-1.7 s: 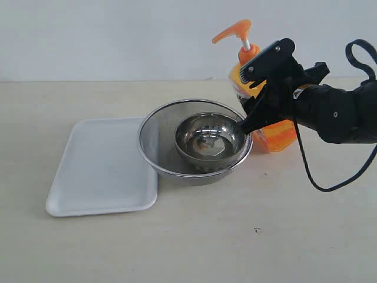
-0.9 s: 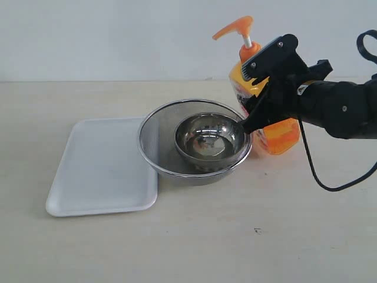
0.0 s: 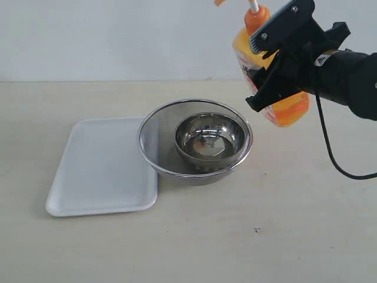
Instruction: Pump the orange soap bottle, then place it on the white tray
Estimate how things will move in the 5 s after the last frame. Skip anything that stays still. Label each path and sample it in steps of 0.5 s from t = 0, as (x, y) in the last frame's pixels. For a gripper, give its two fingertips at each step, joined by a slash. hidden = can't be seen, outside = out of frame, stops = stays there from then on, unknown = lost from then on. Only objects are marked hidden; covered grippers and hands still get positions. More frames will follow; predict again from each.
orange soap pump bottle: (270, 67) (269, 57) (267, 47) (257, 32) (195, 37) (143, 50) (98, 64) (58, 76) (39, 77) (43, 81) (72, 77)
robot's right gripper: (249, 71)/(279, 44) (251, 64)/(283, 37) (248, 55)/(280, 29) (239, 28)/(272, 2) (168, 44)/(199, 10) (149, 41)/(180, 7) (85, 55)/(117, 17) (30, 76)/(64, 41) (6, 76)/(43, 47) (14, 83)/(51, 57) (47, 73)/(83, 55)

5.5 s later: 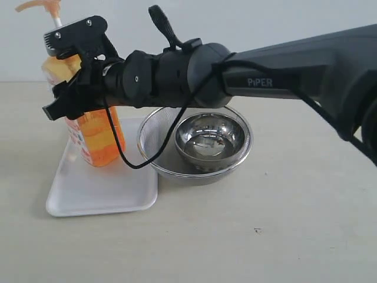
orange soap pump bottle: (81, 97) (83, 104) (85, 108) stops
robot's right gripper: (56, 94)/(90, 77) (59, 102)/(92, 84) (60, 106)/(93, 89) (60, 106)/(93, 88) (45, 90)/(98, 66) (42, 96)/(96, 71) (27, 92)/(83, 58) (70, 167)/(110, 117) (73, 166)/(108, 114) (79, 150)/(102, 114) (122, 119)/(122, 119)

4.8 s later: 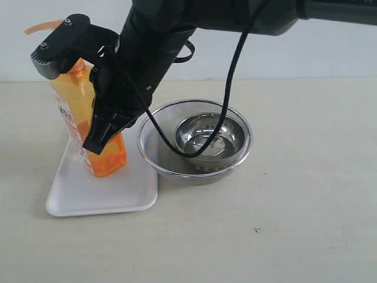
robot's left gripper: outside outside (14, 102)/(17, 103) outside (4, 99)/(7, 99) (35, 95)/(38, 95) (44, 95)/(46, 95) (47, 91)/(49, 91) (47, 90)/(49, 90) (51, 93)/(53, 94) (54, 96)/(56, 97)
robot's right gripper: (101, 128)/(101, 127) (137, 106)/(137, 106) (144, 100)/(144, 100) (149, 74)/(149, 74) (124, 76)/(124, 76) (122, 83)/(122, 83) (119, 75)/(120, 75) (118, 92)/(118, 92) (112, 95)/(112, 94) (111, 100)/(111, 100) (114, 96)/(114, 96)

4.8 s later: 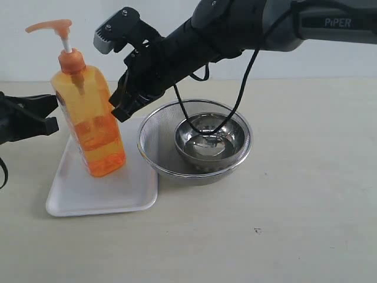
robot's left gripper: (53, 98)/(55, 98) (54, 91)/(56, 91) (53, 88)/(55, 88) (53, 87)/(55, 88) (53, 87)/(55, 88) (53, 87)/(55, 88) (53, 87)/(55, 88) (35, 83)/(38, 83) outside outside outside
robot's right gripper: (112, 100)/(112, 100) (116, 89)/(116, 89) (104, 95)/(104, 95) (100, 98)/(101, 98) (100, 98)/(101, 98) (100, 98)/(101, 98) (101, 98)/(101, 98) (126, 80)/(126, 80) (170, 47)/(170, 47) (220, 24)/(220, 24) (247, 24)/(247, 24)

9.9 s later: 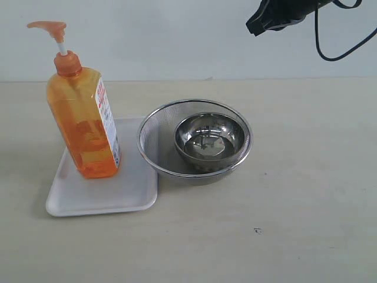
robot's right gripper: (248, 24)/(248, 24) (248, 24)/(248, 24) (248, 23)/(248, 23) (248, 23)/(248, 23) (249, 23)/(249, 23) (250, 17)/(250, 17) outside outside outside outside outside

